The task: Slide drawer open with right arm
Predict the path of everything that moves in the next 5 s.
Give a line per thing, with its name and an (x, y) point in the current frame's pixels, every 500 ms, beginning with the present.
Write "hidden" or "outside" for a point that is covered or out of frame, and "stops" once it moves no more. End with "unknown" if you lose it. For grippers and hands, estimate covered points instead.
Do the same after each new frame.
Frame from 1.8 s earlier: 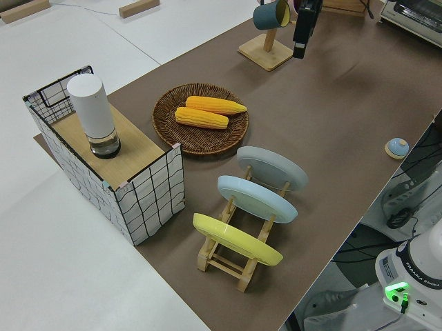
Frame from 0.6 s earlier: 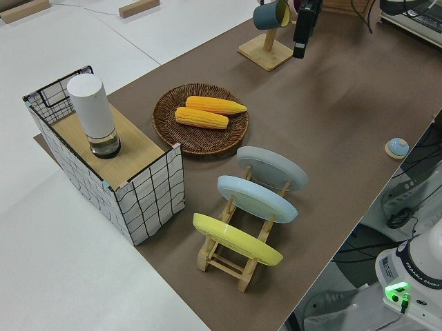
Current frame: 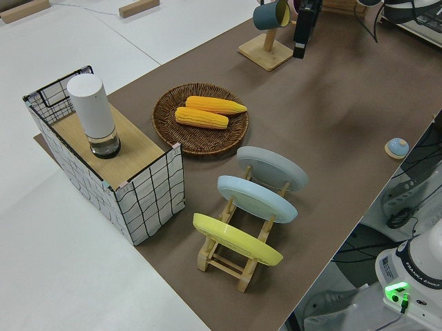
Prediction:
wooden drawer: (345, 1) (349, 2) (352, 3) (354, 3) stops

